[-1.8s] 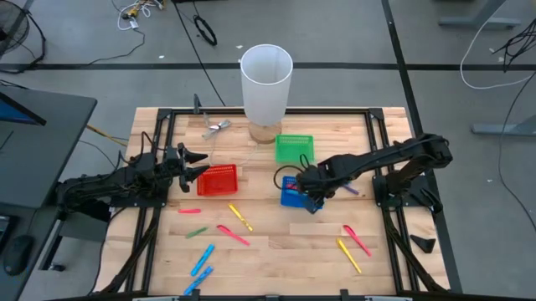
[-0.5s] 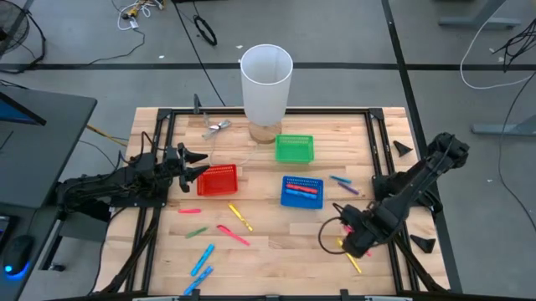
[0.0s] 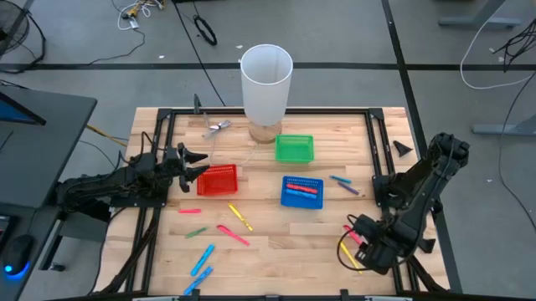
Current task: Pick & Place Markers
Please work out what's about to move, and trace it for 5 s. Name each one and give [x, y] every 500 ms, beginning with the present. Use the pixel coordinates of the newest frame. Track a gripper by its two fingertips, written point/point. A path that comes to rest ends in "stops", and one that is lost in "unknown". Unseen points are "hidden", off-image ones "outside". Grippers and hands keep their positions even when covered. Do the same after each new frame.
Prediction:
robot's right gripper: [365, 248]/[373, 237] [364, 247]/[372, 237] [358, 249]/[366, 240] [358, 249]/[364, 241] [360, 245]/[361, 245] [358, 240]/[358, 240] [353, 229]/[353, 228] [351, 218]/[351, 217] [343, 204]/[343, 203] [329, 182]/[329, 181] [319, 153]/[319, 153]

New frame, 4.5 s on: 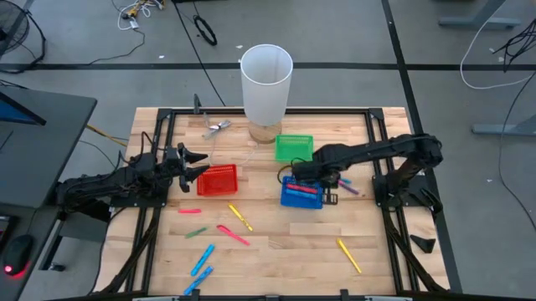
robot's right gripper: [329, 182]/[329, 181] [319, 153]/[319, 153] [307, 140]/[307, 139] [303, 141]/[303, 140] [302, 145]/[302, 145] [303, 144]/[303, 140] [303, 146]/[303, 138] [303, 146]/[305, 139] [299, 157]/[304, 152] [297, 163]/[303, 158] [297, 176]/[303, 171]

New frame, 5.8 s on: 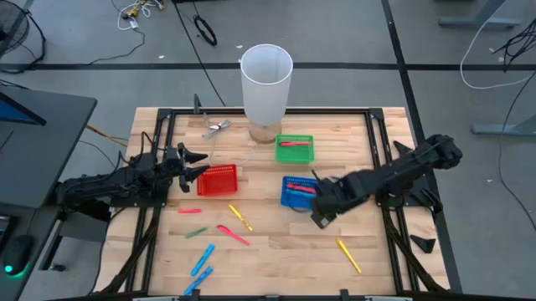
robot's right gripper: [326, 213]/[333, 208] [344, 238]/[351, 233] [353, 251]/[360, 246] [349, 258]/[355, 253] [349, 263]/[355, 258] [349, 261]/[355, 256] [350, 261]/[353, 258] [350, 255]/[351, 254] [352, 245]/[352, 244] [348, 239]/[348, 238] [341, 225]/[341, 224]

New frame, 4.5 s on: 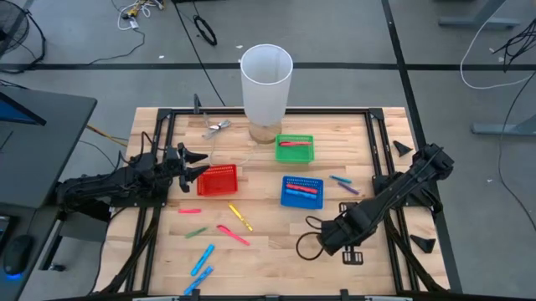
yellow pen: hidden hidden [321, 172] [311, 162] [299, 147] [297, 147] stops
robot's right gripper: [348, 239]/[348, 238] [341, 225]/[341, 224] [330, 192]/[330, 191] [319, 164]/[319, 163] [307, 148]/[307, 147] [301, 147]/[301, 146] [302, 149]/[302, 145] [302, 151]/[302, 144] [302, 151]/[302, 144] [301, 151]/[301, 144] [297, 146]/[299, 139]

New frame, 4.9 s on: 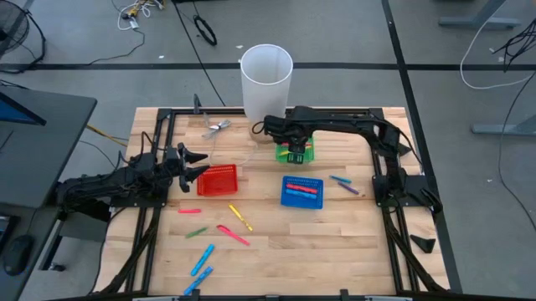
robot's right gripper: [298, 147]/[299, 139] [301, 155]/[303, 147] [327, 168]/[330, 160] [344, 178]/[347, 171] [347, 181]/[350, 174] [347, 188]/[351, 181] [345, 191]/[348, 185] [343, 189]/[346, 183] [345, 190]/[349, 184] [346, 188]/[347, 187] [342, 184]/[343, 183]

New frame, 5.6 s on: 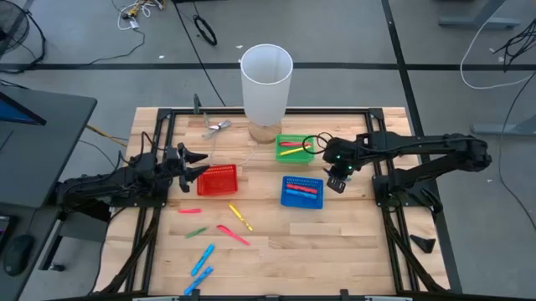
purple crayon: [333, 176] [312, 173] [278, 177] [249, 198] [222, 224] [200, 245] stops
robot's right gripper: [329, 175]/[329, 174] [309, 170]/[310, 170] [291, 158]/[291, 157] [287, 149]/[287, 149] [287, 149]/[287, 149] [291, 150]/[291, 149] [316, 175]/[316, 164] [340, 180]/[338, 168] [340, 175]/[338, 163] [341, 177]/[340, 167] [340, 179]/[339, 168]

